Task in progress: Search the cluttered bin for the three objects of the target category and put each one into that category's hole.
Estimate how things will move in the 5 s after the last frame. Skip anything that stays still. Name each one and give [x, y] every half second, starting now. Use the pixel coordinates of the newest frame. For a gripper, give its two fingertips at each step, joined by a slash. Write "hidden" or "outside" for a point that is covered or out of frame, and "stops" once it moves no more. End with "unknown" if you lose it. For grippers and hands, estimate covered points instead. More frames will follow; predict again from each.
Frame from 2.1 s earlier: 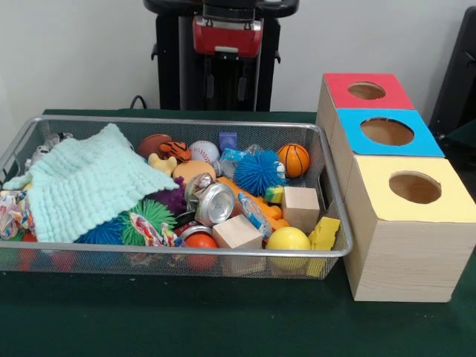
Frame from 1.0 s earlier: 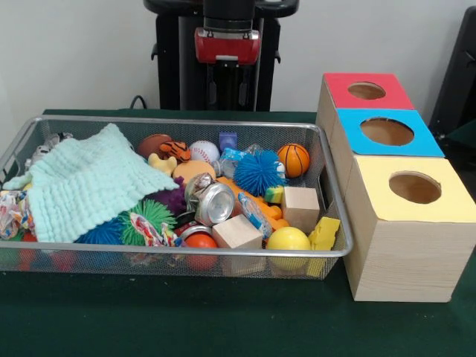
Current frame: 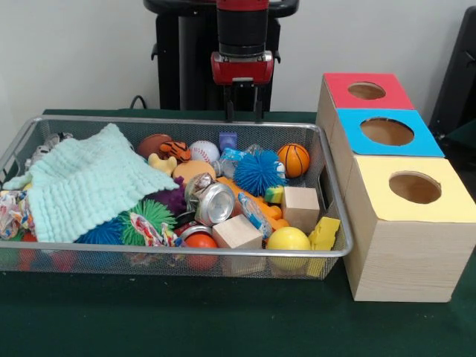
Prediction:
gripper: [253, 118]/[231, 119] [253, 119]/[231, 120] [253, 119]/[231, 120] [253, 119]/[231, 120] [253, 120]/[231, 120] [253, 120]/[231, 119] [252, 120]/[230, 120] [248, 128]/[225, 127] [241, 135]/[216, 133] [234, 141]/[207, 139] [220, 167]/[195, 166]

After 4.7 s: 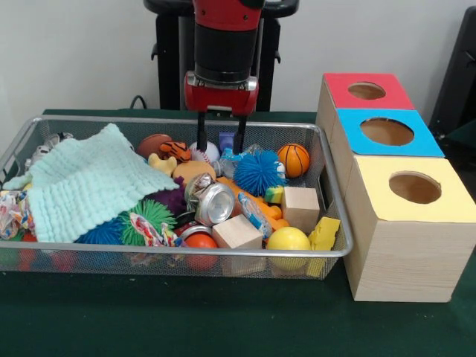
gripper: [229, 151]/[203, 149] [217, 173]/[192, 172] [225, 191]/[197, 190] [222, 185]/[196, 185] [224, 177]/[200, 178] [226, 182]/[201, 182] [224, 189]/[199, 190] [224, 189]/[199, 190] [224, 188]/[199, 189] [228, 187]/[203, 188] [230, 186]/[206, 187]

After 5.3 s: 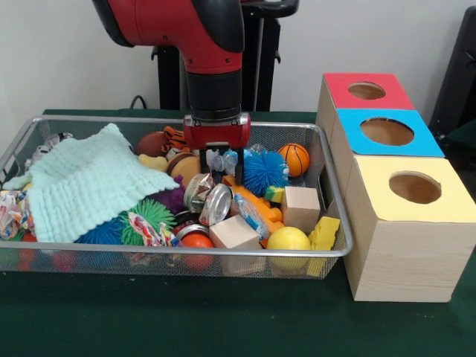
crushed clear plastic bottle with blue label: [236, 156] [241, 155] [242, 155] [242, 155] [241, 155] [241, 155] [241, 155] [241, 155] [241, 152] [242, 148] [243, 142]
gripper: [233, 184]/[209, 186] [242, 180]/[218, 181] [248, 177]/[225, 178] [247, 179]/[224, 180] [246, 181]/[224, 182] [246, 181]/[224, 182] [246, 180]/[224, 181] [246, 180]/[223, 181] [246, 177]/[223, 177] [248, 169]/[225, 170] [247, 156]/[225, 157]

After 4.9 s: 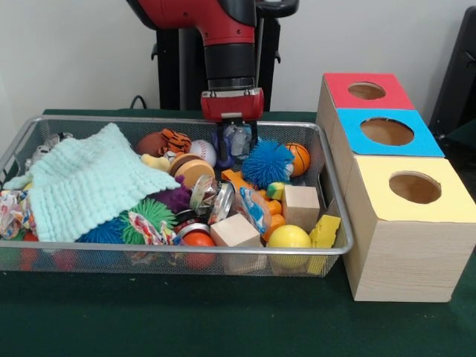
crushed clear plastic bottle with blue label: [242, 143] [244, 141] [245, 141] [247, 142] [246, 143] [249, 144] [254, 144] [253, 144] [252, 144] [254, 143] [257, 140]
gripper: [247, 157]/[225, 158] [248, 147]/[226, 149] [250, 145]/[227, 147] [253, 158]/[230, 159] [254, 161]/[232, 163] [253, 161]/[234, 162] [244, 162]/[244, 162] [247, 161]/[242, 162] [263, 158]/[240, 160] [266, 152]/[244, 155] [269, 145]/[247, 149]

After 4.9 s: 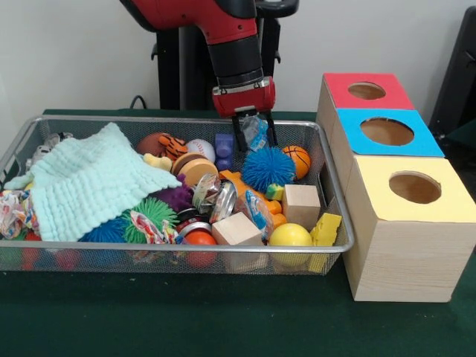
crushed clear plastic bottle with blue label: [257, 141] [261, 139] [264, 140] [265, 140] [265, 138] [264, 126] [267, 106] [277, 76] [283, 60] [287, 48] [297, 36]
gripper: [268, 146]/[246, 150] [273, 142]/[252, 146] [275, 144]/[255, 149] [276, 145]/[256, 149] [275, 143]/[255, 147] [275, 130]/[254, 133] [275, 100]/[263, 103] [284, 73]/[272, 75] [290, 59]/[279, 61] [294, 46]/[282, 48] [304, 34]/[291, 36]

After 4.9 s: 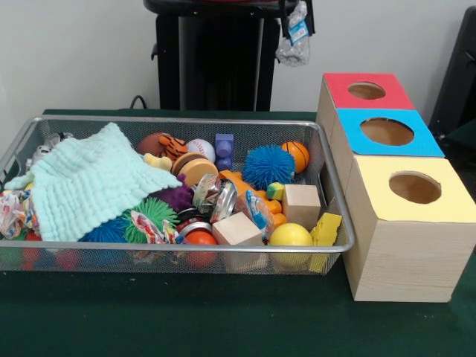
crushed clear plastic bottle with blue label: [295, 36] [323, 33] [343, 28] [349, 20] [358, 18] [368, 32] [369, 54] [371, 68] [377, 74] [382, 77] [393, 79]
gripper: [303, 35]/[290, 36] [331, 31]/[318, 33] [350, 27]/[337, 29] [356, 18]/[343, 20] [364, 15]/[350, 16] [376, 31]/[361, 32] [376, 53]/[361, 54] [379, 66]/[364, 67] [385, 73]/[370, 74] [390, 76]/[375, 77] [401, 79]/[386, 80]

